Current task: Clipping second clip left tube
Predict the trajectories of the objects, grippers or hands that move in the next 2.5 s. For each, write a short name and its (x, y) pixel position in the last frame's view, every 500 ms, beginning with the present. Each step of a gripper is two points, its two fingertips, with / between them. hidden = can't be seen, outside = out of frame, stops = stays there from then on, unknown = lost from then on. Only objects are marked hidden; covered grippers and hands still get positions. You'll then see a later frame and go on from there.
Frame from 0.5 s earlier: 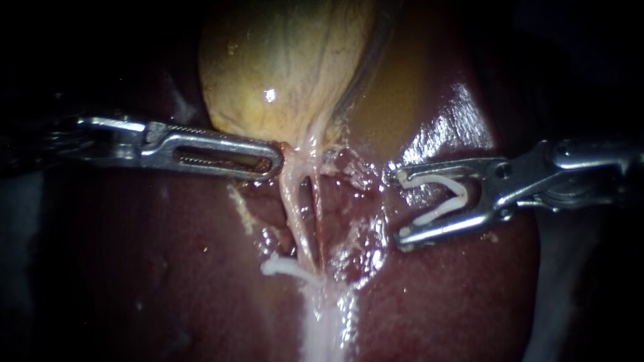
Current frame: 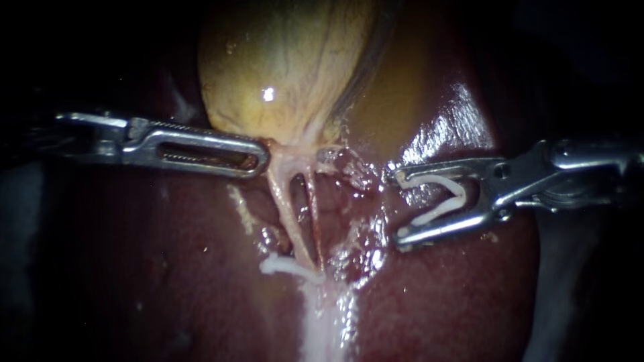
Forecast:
white surgical clip: (433, 204) (409, 208) (334, 230) (304, 244) (280, 254) (274, 249)
left gripper: (269, 161)/(267, 154) (250, 158)/(249, 150) (255, 159)/(253, 152) (257, 160)/(255, 152) stops
right gripper: (395, 174)/(395, 242) (370, 177)/(369, 245) (300, 202)/(295, 266) (274, 217)/(267, 279) (251, 233)/(243, 286) (238, 250)/(235, 265)

